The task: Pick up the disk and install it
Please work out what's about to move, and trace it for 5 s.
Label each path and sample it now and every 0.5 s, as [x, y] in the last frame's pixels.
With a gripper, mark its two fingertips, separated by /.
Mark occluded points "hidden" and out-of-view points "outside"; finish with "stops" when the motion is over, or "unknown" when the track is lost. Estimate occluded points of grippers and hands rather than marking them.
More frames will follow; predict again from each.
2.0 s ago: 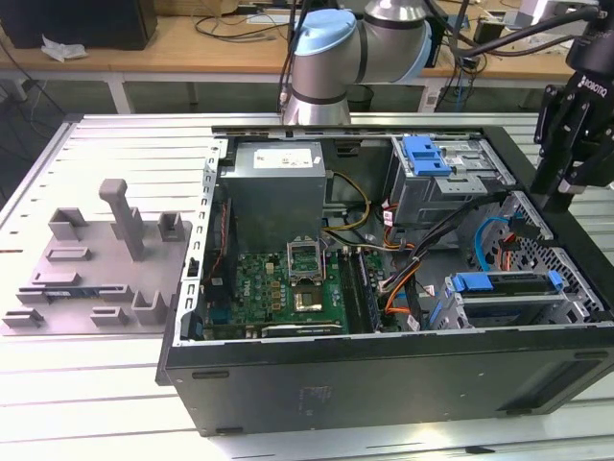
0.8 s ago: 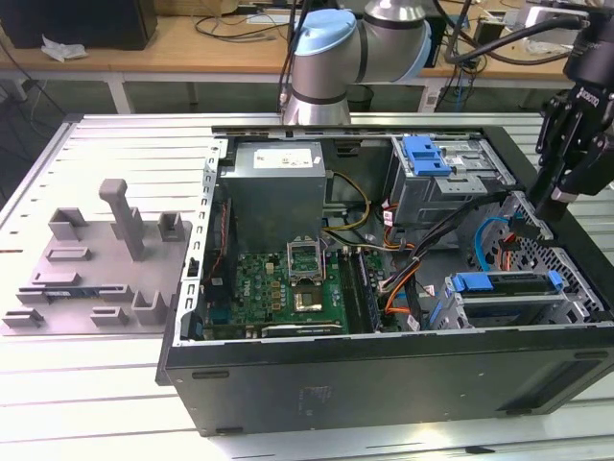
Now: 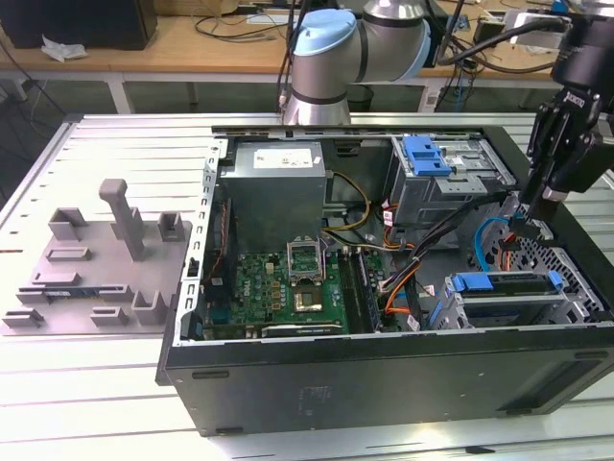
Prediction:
gripper: [532, 204]/[541, 217] [530, 206]/[539, 218] [526, 208]/[535, 220] [526, 209]/[535, 221] [526, 213]/[535, 225] [525, 216]/[535, 228] [526, 217]/[536, 229] [526, 218]/[536, 231] [525, 220]/[535, 232] stops

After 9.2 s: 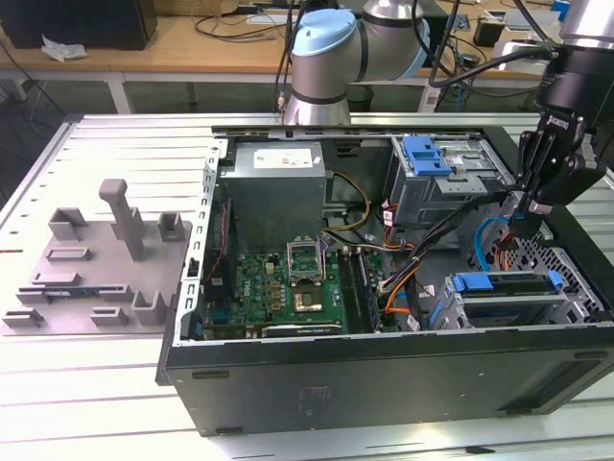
black SATA power connector: [523, 229] [525, 231] [527, 233] [529, 235] [531, 237] [532, 239] [532, 241] stops
gripper: [525, 227]/[527, 230] [524, 228]/[526, 231] [526, 229]/[529, 232] [529, 230]/[532, 233] [531, 234]/[533, 237] [531, 237]/[534, 241] [532, 240]/[534, 244] [532, 243]/[534, 247] stops

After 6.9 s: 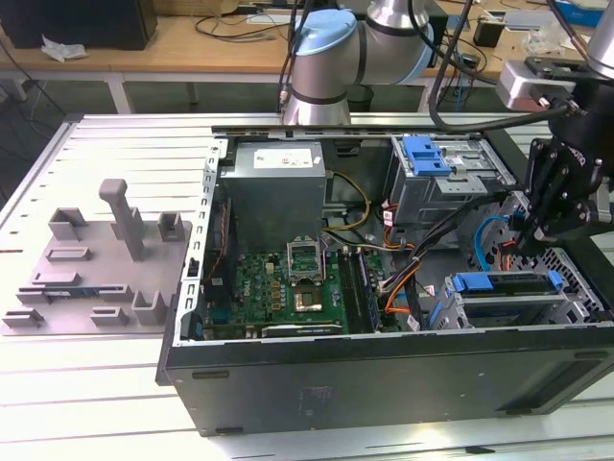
gripper: [529, 245]/[531, 250] [529, 247]/[532, 252] [529, 249]/[532, 254] [529, 250]/[531, 255] [529, 250]/[531, 255] [529, 251]/[532, 256] [529, 251]/[532, 256] [529, 251]/[532, 256] [530, 252]/[533, 257] [532, 255]/[535, 261] [533, 256]/[536, 262]

